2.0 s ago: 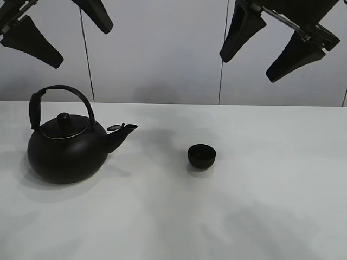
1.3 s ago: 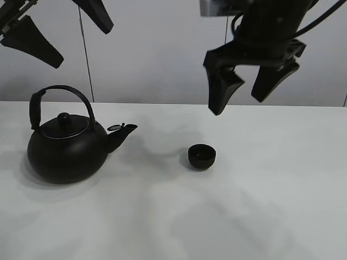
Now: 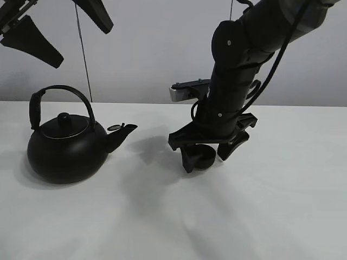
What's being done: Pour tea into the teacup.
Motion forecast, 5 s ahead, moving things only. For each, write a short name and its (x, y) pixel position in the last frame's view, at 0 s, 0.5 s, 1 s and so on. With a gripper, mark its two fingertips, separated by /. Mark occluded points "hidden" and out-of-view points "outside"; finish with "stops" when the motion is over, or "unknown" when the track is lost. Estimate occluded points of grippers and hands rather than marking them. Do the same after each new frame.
small black teacup: (202, 156) (212, 149) (223, 142) (221, 141) (171, 158) (171, 166) stops
right gripper: (188, 172)/(223, 159) (199, 165)/(232, 154) (210, 158)/(240, 150) (209, 157)/(237, 149) (160, 176)/(189, 166) (162, 185)/(189, 174) (162, 188)/(191, 175) (174, 161)/(214, 147) (262, 103)/(309, 96) outside outside

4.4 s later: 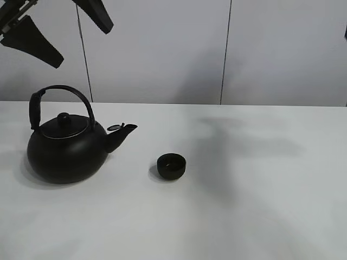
left gripper: (60, 64)/(110, 30) (60, 64)/(110, 30) (60, 64)/(110, 30) (60, 64)/(110, 30) (60, 64)/(110, 30) (60, 64)/(110, 29) (68, 55)/(116, 23) outside (53, 32)/(11, 46) (52, 70)/(19, 75) (52, 107)/(27, 104)

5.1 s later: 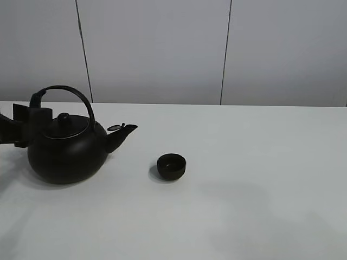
black teapot: (70, 143) (70, 143) (70, 143) (70, 143) (70, 143) (69, 143) (68, 143) (68, 144) (69, 146) (78, 145) (89, 138)
left gripper: (51, 116)/(29, 111) (52, 116)/(33, 112) (53, 115)/(37, 111) (56, 106)/(41, 103) (59, 106)/(44, 103) (55, 113)/(45, 105) (52, 121)/(46, 107) (50, 126)/(48, 109) (52, 126)/(51, 109) (62, 125)/(64, 107) (75, 116)/(77, 100)

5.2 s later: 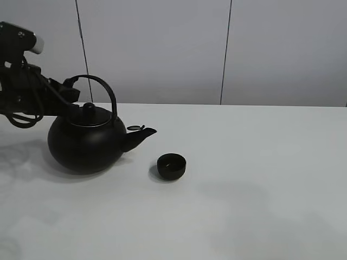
black teapot: (91, 134) (98, 140) (98, 139) (99, 137) (100, 138) (100, 138) (102, 137) (105, 136) stops
left gripper: (78, 111)/(79, 96) (87, 117)/(88, 101) (87, 116)/(90, 100) (88, 115)/(91, 99) (89, 115)/(92, 98) (89, 116)/(92, 99) (91, 115)/(95, 98) (94, 114)/(99, 97) stops

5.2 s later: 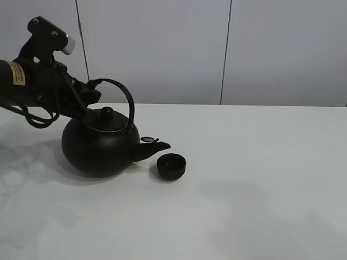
black teapot: (105, 138) (109, 137) (104, 130) (93, 130) (87, 146) (84, 149) (81, 151) (80, 154) stops
left gripper: (94, 116)/(100, 98) (100, 115)/(107, 97) (92, 108)/(97, 92) (73, 106)/(79, 93) (61, 121)/(70, 107) (58, 126)/(66, 111) (56, 131)/(63, 114) (69, 119)/(59, 112) (65, 106)/(33, 97) (40, 72)/(1, 65) outside

